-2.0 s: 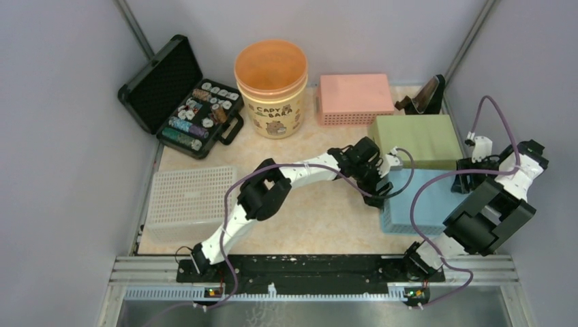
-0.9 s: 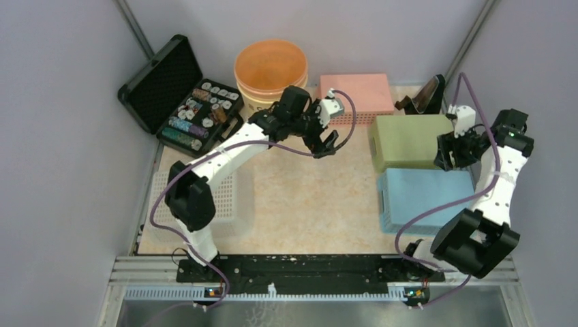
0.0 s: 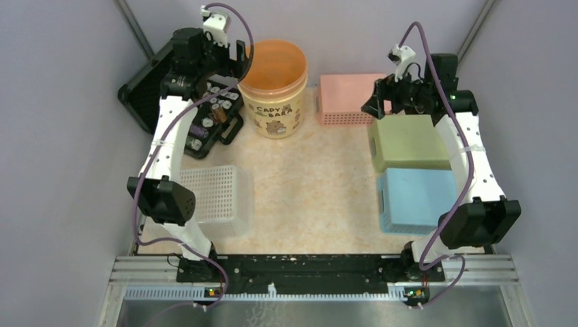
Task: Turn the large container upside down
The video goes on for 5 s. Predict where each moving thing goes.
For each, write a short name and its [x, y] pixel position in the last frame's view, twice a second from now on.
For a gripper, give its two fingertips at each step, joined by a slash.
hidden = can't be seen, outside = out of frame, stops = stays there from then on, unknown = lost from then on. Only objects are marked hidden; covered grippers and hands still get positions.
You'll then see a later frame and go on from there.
yellow capybara bucket: [273, 96] [273, 96] [273, 96] [273, 96] [274, 98] [277, 111] [287, 132] [296, 143] [301, 146] [302, 149] [303, 152]
orange bucket: [272, 87] [272, 87] [272, 87] [272, 87] [273, 89] [277, 102] [286, 124] [295, 135] [300, 138] [301, 141] [302, 143]
robot's left gripper: [225, 55]/[250, 62] [241, 66]/[257, 70] [237, 57]/[258, 64] [229, 55]/[250, 60] [237, 64]/[243, 65] [243, 69]/[243, 69] [260, 88]/[260, 88] [268, 93]/[268, 93] [277, 95]/[277, 95] [281, 96]/[281, 96] [285, 99]/[285, 99]
robot's right gripper: [362, 108]/[379, 97] [362, 128]/[379, 116] [361, 132]/[378, 120] [361, 134]/[378, 121] [360, 135]/[377, 122] [354, 130]/[370, 117] [342, 122]/[355, 103] [324, 146]/[327, 119] [321, 161]/[318, 137] [322, 166]/[319, 151] [318, 167]/[317, 163]

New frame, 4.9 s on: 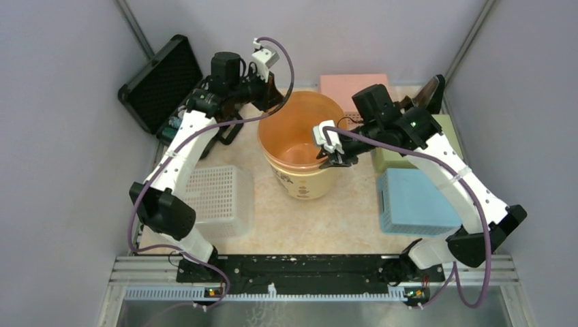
orange bucket: [302, 143] [304, 147] [304, 149] [304, 148] [304, 148] [304, 147] [303, 144] [299, 131] [292, 121] stops
robot's left gripper: [284, 98]/[284, 98] [288, 100]/[288, 100] [290, 102]/[290, 102] [291, 101]/[291, 101] [291, 101]/[291, 101] [291, 101]/[291, 101] [289, 97]/[289, 97] [282, 84]/[282, 84] [274, 72]/[274, 72] stops
robot's right gripper: [319, 166]/[317, 160] [316, 172]/[315, 170] [315, 172]/[314, 170] [314, 172]/[313, 169] [314, 172]/[313, 169] [313, 170]/[313, 168] [312, 167]/[311, 164] [305, 155]/[305, 153] [296, 143]/[296, 142] [298, 148]/[298, 147] [299, 150]/[299, 149]

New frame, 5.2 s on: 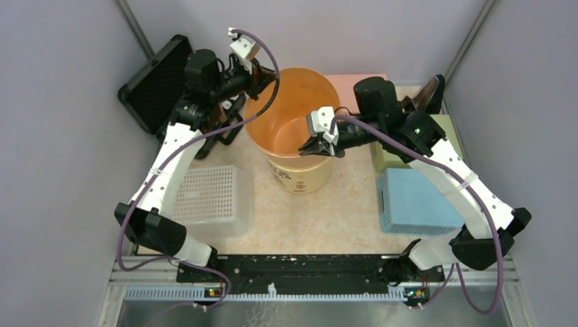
yellow capybara bucket: [300, 145] [302, 145] [304, 150] [306, 154] [310, 153] [312, 145] [312, 141] stops
orange bucket: [294, 123] [299, 132] [301, 140] [305, 146] [310, 140] [309, 122] [313, 98] [342, 75] [406, 65] [442, 68] [451, 79]
robot's left gripper: [278, 75]/[278, 75] [282, 85]/[282, 85] [286, 94]/[286, 94] [293, 98]/[293, 98] [280, 84]/[295, 97] [258, 69]/[279, 88] [249, 74]/[271, 95] [260, 103]/[274, 131] [291, 124]/[295, 155] [314, 143]/[314, 172] [315, 148]/[315, 176]
robot's right gripper: [299, 151]/[299, 150] [302, 159]/[300, 146] [305, 175]/[299, 150] [306, 185]/[302, 171] [301, 167]/[298, 153] [298, 145]/[297, 143] [299, 130]/[299, 128] [315, 93]/[315, 90] [374, 73]/[375, 71] [395, 79]/[396, 78] [407, 82]/[408, 81]

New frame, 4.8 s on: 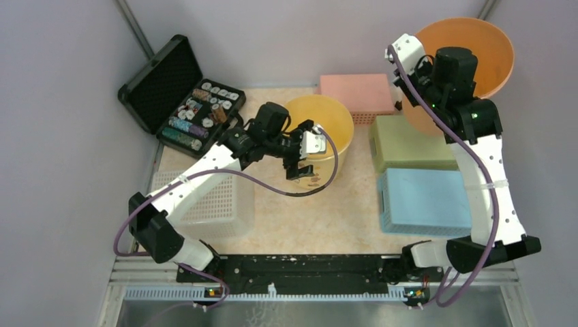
yellow capybara bucket: [315, 141] [315, 141] [312, 138] [311, 137] [307, 139] [302, 143] [302, 150] [301, 157] [305, 156] [306, 152] [303, 147]
orange bucket: [454, 76] [446, 86] [438, 99] [435, 106] stops
robot's left gripper: [314, 146]/[314, 174] [316, 156]/[315, 177] [315, 162]/[315, 163] [315, 165]/[315, 165] [316, 162]/[316, 162] [302, 143]/[303, 144] [291, 147]/[291, 147] [289, 143]/[289, 143] [285, 141]/[287, 143] [278, 137]/[283, 140] [269, 136]/[280, 141]
robot's right gripper: [407, 80]/[409, 79] [402, 86]/[404, 85] [402, 89]/[403, 88] [402, 99]/[403, 98] [395, 100]/[413, 86] [387, 112]/[408, 84] [375, 168]/[381, 136] [360, 190]/[362, 161] [351, 182]/[357, 155] [349, 178]/[357, 152] [348, 178]/[357, 152]

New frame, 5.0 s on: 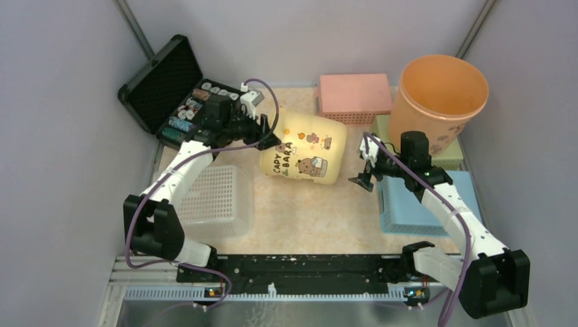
yellow capybara bucket: [303, 147] [303, 144] [303, 141] [303, 136] [306, 138] [310, 141] [307, 145] [303, 150] [309, 153] [334, 152] [351, 151]
robot's left gripper: [269, 135]/[280, 141] [265, 120]/[277, 126] [268, 115]/[273, 118] [263, 117]/[267, 120] [268, 118]/[272, 121] [274, 122]/[276, 124] [270, 117]/[273, 119] [272, 115]/[275, 117] [279, 118]/[280, 120] [290, 136]/[291, 137] [301, 105]/[305, 119]
robot's right gripper: [348, 178]/[357, 152] [348, 178]/[356, 152] [348, 178]/[356, 152] [348, 173]/[357, 147] [348, 166]/[358, 139] [344, 162]/[350, 134] [340, 156]/[341, 142] [330, 165]/[332, 150] [322, 161]/[323, 144] [319, 144]/[323, 121] [336, 158]/[342, 125]

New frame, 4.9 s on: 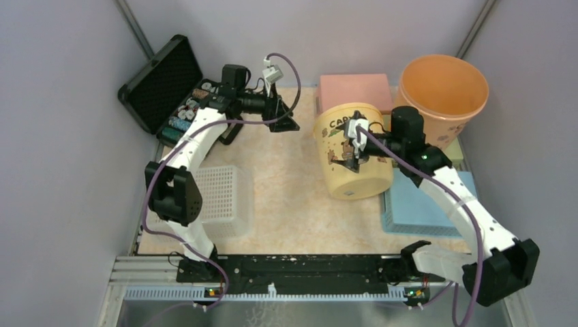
yellow capybara bucket: [353, 151] [347, 152] [340, 153] [331, 154] [323, 155] [320, 150] [317, 143] [316, 135] [315, 128] [309, 131] [304, 135]
robot's left gripper: [293, 115]/[299, 127] [318, 109]/[318, 123] [322, 120]/[321, 124] [313, 143]/[313, 143] [290, 148]/[290, 148] [278, 148]/[283, 152] [279, 137]/[285, 142] [280, 135]/[283, 137] [284, 136]/[286, 137] [283, 144]/[283, 144] [278, 142]/[279, 142]
robot's right gripper: [331, 159]/[335, 129] [347, 159]/[355, 126] [350, 160]/[358, 128] [358, 169]/[365, 137] [371, 180]/[373, 148] [364, 176]/[364, 148] [354, 163]/[356, 135] [352, 158]/[354, 131] [344, 146]/[357, 121] [343, 150]/[359, 133] [337, 140]/[353, 127]

